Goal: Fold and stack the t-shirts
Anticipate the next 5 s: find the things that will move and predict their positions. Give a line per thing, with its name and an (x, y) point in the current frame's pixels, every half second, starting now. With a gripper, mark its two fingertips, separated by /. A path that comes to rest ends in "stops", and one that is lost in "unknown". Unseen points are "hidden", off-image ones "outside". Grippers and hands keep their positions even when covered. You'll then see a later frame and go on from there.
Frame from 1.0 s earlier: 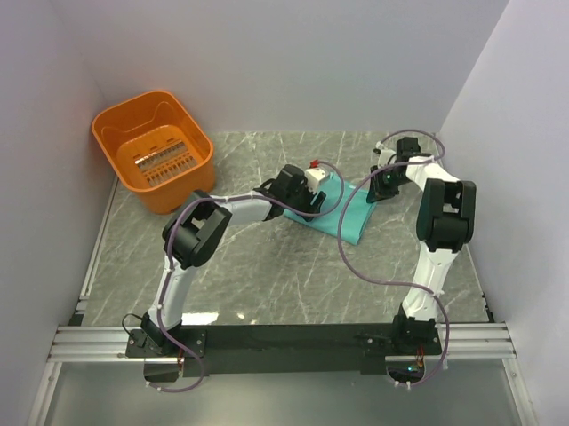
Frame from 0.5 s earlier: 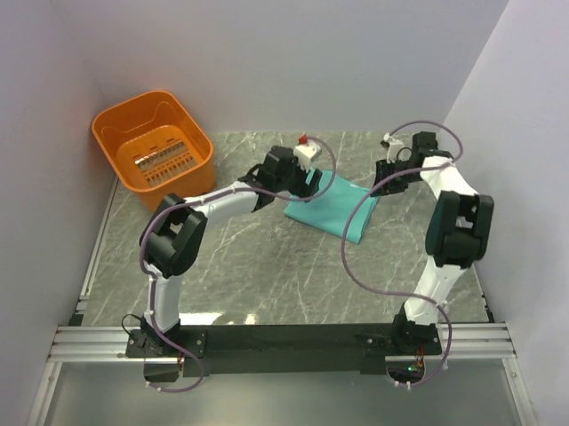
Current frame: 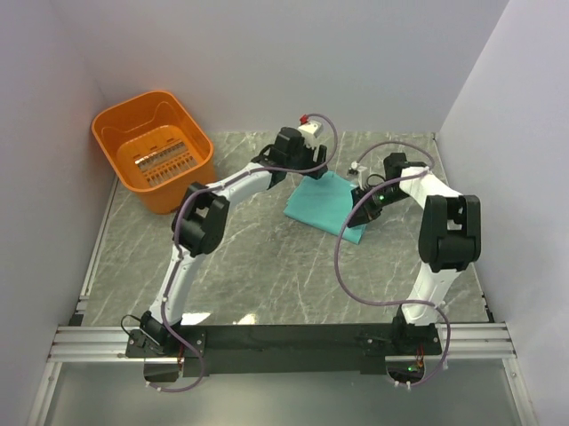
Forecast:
folded teal t-shirt: (330, 204) (330, 204) (330, 204) (330, 204) (330, 204) (331, 204) (366, 188) (392, 176) stops
robot's left gripper: (310, 162)/(327, 170) (304, 174)/(321, 177) (289, 168)/(310, 173) (247, 135)/(275, 146) (209, 197)/(238, 210) (209, 199)/(238, 212) (210, 200)/(239, 213) (210, 200)/(239, 213) (208, 200)/(238, 213) (201, 201)/(232, 211) (184, 208)/(217, 212)
robot's right gripper: (348, 225)/(350, 224) (354, 240)/(356, 239) (370, 219)/(373, 217) (362, 204)/(376, 204) (353, 212)/(366, 216) (363, 215)/(363, 215) (397, 186)/(397, 186) (420, 176)/(427, 175) (428, 166)/(444, 163) (403, 198)/(419, 193) (394, 210)/(425, 204)

